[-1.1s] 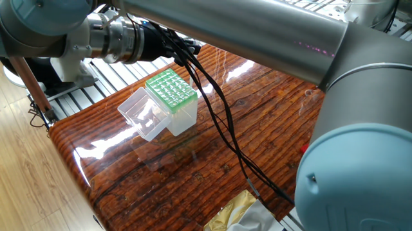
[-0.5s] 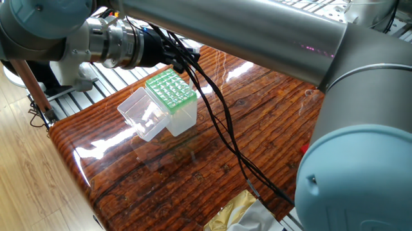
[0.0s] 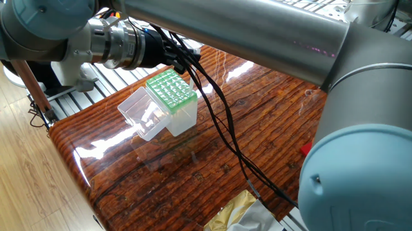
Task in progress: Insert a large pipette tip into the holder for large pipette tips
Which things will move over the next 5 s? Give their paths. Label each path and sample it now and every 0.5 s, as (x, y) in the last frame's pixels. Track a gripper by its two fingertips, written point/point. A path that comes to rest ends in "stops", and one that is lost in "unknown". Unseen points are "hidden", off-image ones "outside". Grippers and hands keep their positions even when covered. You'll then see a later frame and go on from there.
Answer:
large clear pipette tip: (192, 74) (194, 77) (192, 81) (191, 89) (190, 92) (190, 94) (189, 98) stops
gripper: (201, 55)/(201, 55) (202, 58)/(202, 58) (201, 65)/(200, 65) (201, 73)/(201, 73) (201, 74)/(199, 72) (201, 74)/(195, 68) (209, 78)/(195, 64) (208, 77)/(194, 64) (190, 86)/(181, 73) (145, 99)/(142, 86) (101, 95)/(101, 94)

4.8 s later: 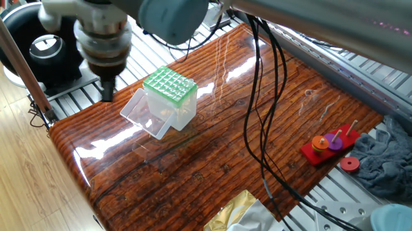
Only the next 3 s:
gripper: (113, 99)/(114, 94) (102, 90)/(102, 90) (116, 94)/(116, 93) (104, 110)/(105, 110) (100, 118)/(100, 118) (94, 126)/(94, 125) (121, 126)/(122, 126)

